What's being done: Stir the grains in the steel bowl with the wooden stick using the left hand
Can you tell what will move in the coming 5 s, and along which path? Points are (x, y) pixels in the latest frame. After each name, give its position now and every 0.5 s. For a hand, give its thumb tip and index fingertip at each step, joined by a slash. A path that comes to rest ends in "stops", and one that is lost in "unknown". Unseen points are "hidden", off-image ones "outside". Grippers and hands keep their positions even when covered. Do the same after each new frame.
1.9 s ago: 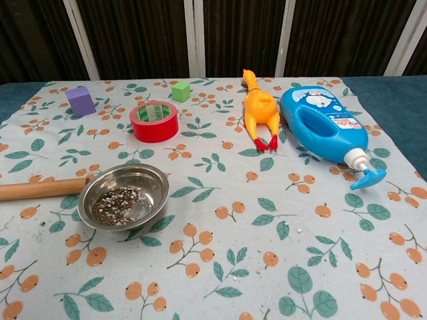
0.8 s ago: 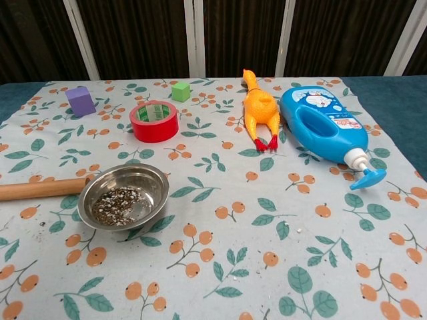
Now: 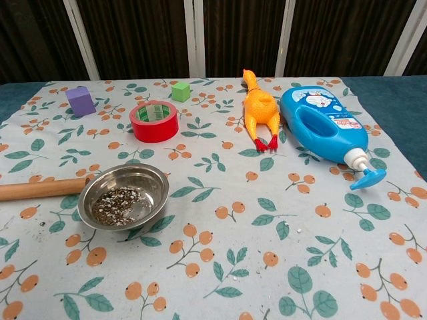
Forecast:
wooden stick: (35, 190) (35, 190) (35, 190) (35, 190) (36, 193) (35, 177) (37, 130) (95, 92) (116, 92) (126, 111) (127, 139)
left robot hand: outside (0, 175)/(2, 149) (47, 195)/(55, 173) (62, 197)/(68, 179) (69, 194)/(71, 177) (65, 176)/(67, 159) (68, 119)/(66, 102) (111, 55)/(116, 48) (122, 54)/(132, 46) (128, 72)/(139, 63) (129, 105)/(141, 93)

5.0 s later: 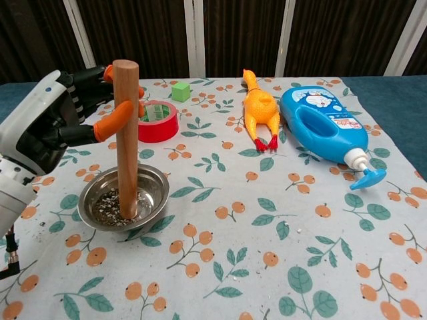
wooden stick: (127, 139) (128, 138) (136, 113) (132, 136) (117, 147) (113, 116) (107, 119) (116, 128) (111, 141) (107, 147) (106, 140)
steel bowl with grains: (123, 198) (123, 198) (123, 198) (120, 199) (103, 204) (103, 204) (103, 204) (103, 204) (103, 204) (103, 204) (96, 204)
left robot hand: (129, 105)/(141, 93) (131, 104)/(143, 92) (139, 77)/(151, 67) (138, 102)/(148, 91) (133, 115)/(145, 104) (126, 80)/(139, 69) (118, 85)/(131, 72) (126, 96)/(137, 83) (121, 114)/(133, 98) (118, 121)/(129, 104) (117, 113)/(129, 97)

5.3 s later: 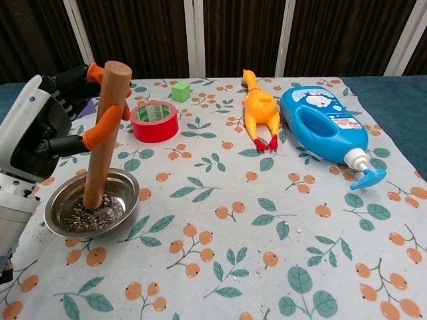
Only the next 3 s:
wooden stick: (105, 135) (91, 90) (50, 97) (15, 112) (6, 125) (18, 148) (30, 153)
left robot hand: (117, 109)/(129, 93) (104, 60)/(117, 45) (76, 76)/(81, 54) (35, 111)/(36, 86) (17, 137)/(21, 115) (25, 157)/(38, 124) (21, 161)/(47, 111)

